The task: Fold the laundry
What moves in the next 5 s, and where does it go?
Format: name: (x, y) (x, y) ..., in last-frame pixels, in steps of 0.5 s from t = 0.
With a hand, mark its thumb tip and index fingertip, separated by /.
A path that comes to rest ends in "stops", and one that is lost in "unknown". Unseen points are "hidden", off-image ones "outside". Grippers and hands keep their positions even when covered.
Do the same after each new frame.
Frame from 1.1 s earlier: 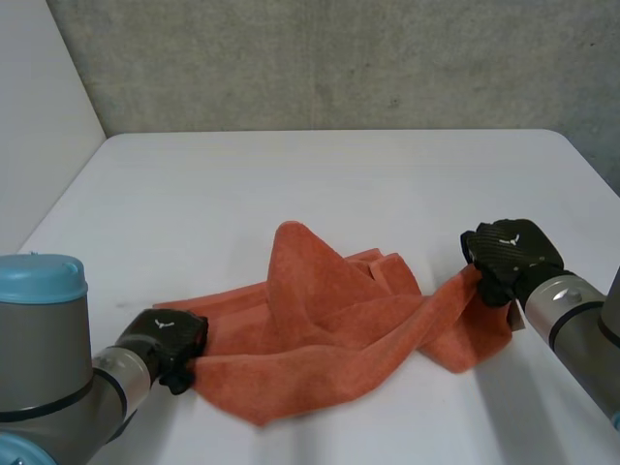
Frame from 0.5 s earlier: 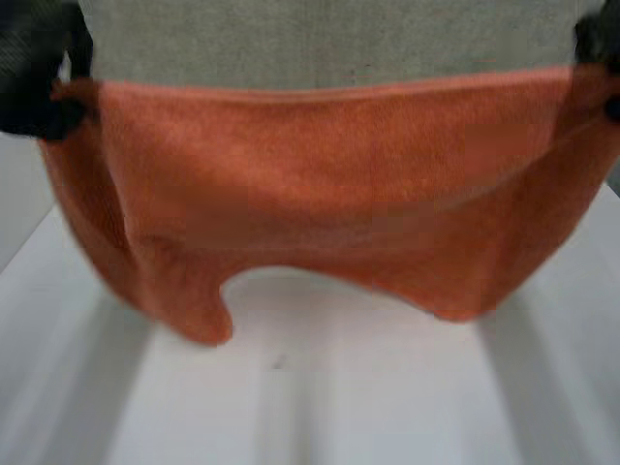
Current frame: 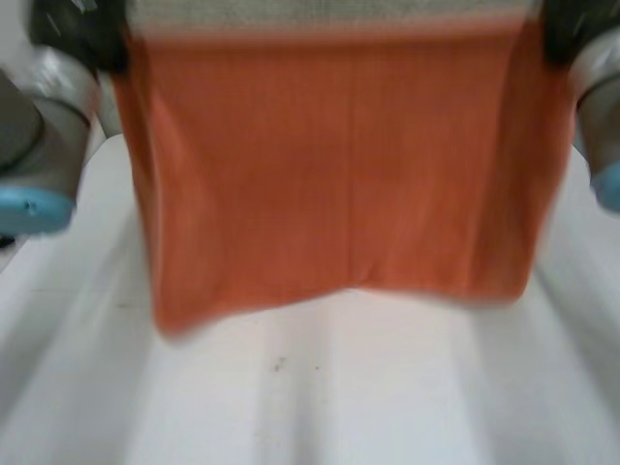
orange towel: (337, 167) (310, 107) (313, 248) (318, 250) (316, 252) (318, 252) (326, 273) (327, 289) (331, 273) (333, 268) (330, 267)
left robot hand: (121, 66)/(127, 43) (125, 180)/(131, 141) (155, 300)/(165, 263) (152, 303)/(163, 260) (143, 315)/(160, 257) (127, 309)/(142, 263) (101, 331)/(121, 289) (120, 311)/(147, 263) (159, 254)/(186, 199) (164, 259)/(185, 186) (157, 278)/(169, 192)
right robot hand: (554, 60)/(545, 35) (515, 171)/(506, 138) (497, 301)/(484, 266) (521, 294)/(511, 267) (525, 293)/(517, 267) (533, 299)/(523, 273) (573, 336)/(551, 307) (569, 308)/(544, 273) (523, 251)/(507, 198) (523, 272)/(509, 212) (537, 308)/(523, 259)

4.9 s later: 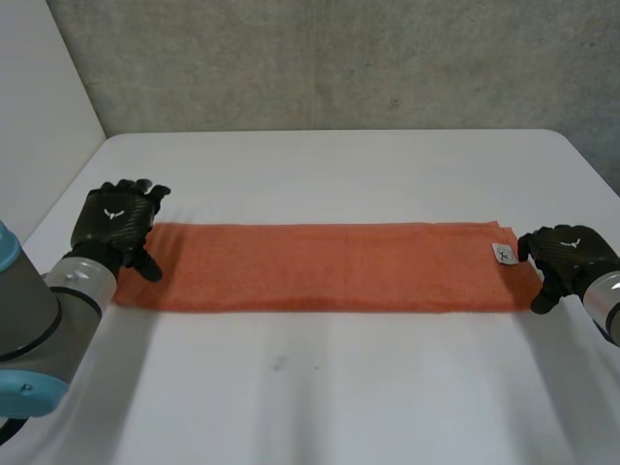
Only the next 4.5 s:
orange towel: (329, 267) (331, 267) (421, 275) (382, 265) (360, 274) (356, 278) (330, 278) (312, 278) stops
left robot hand: (156, 277)/(168, 191) (160, 284)/(172, 198) (159, 287)/(171, 201) (159, 287)/(171, 201) (160, 288)/(172, 201) (164, 293)/(178, 206) (188, 272)/(204, 179) (270, 272)/(284, 182) (249, 262)/(249, 173) (197, 180)/(201, 71)
right robot hand: (537, 308)/(522, 256) (539, 310)/(528, 270) outside (341, 242)/(305, 201) (363, 273)/(325, 208) (446, 289)/(430, 251) (372, 292)/(350, 231) (331, 289)/(310, 209) (390, 247)/(387, 165) (457, 159)/(459, 56)

